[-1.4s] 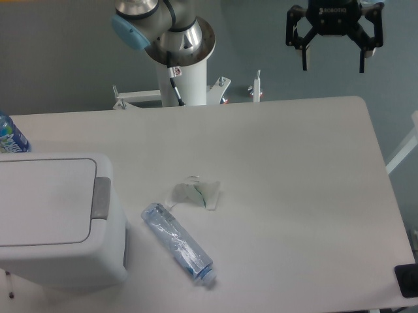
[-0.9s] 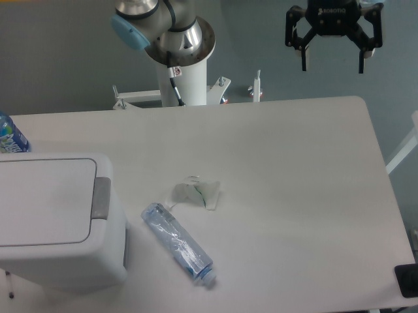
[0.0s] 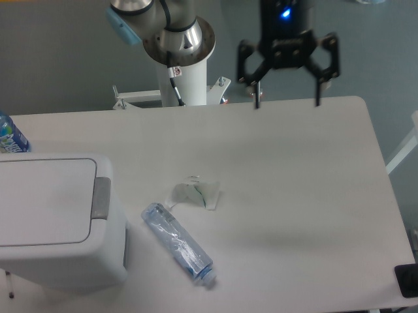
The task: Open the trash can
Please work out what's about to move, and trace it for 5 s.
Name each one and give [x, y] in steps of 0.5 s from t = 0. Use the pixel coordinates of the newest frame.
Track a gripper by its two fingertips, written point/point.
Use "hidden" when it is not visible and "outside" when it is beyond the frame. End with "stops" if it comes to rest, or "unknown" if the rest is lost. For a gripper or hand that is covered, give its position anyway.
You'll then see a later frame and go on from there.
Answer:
gripper: [314, 106]/[258, 109] [232, 147]/[179, 146] [195, 172]/[144, 167] [168, 189]/[117, 183] [162, 195]/[111, 189] [159, 199]/[109, 194] [158, 202]/[109, 196] [157, 204]/[107, 198] stops

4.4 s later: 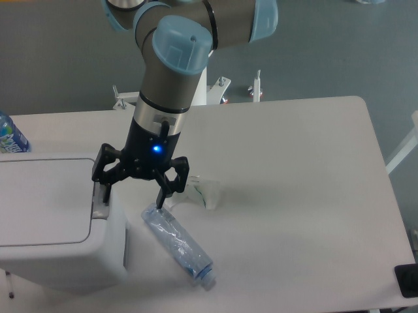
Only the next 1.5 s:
gripper: [157, 205]/[108, 199] [158, 206]/[108, 200] [163, 204]/[108, 197] [253, 184]/[196, 190]

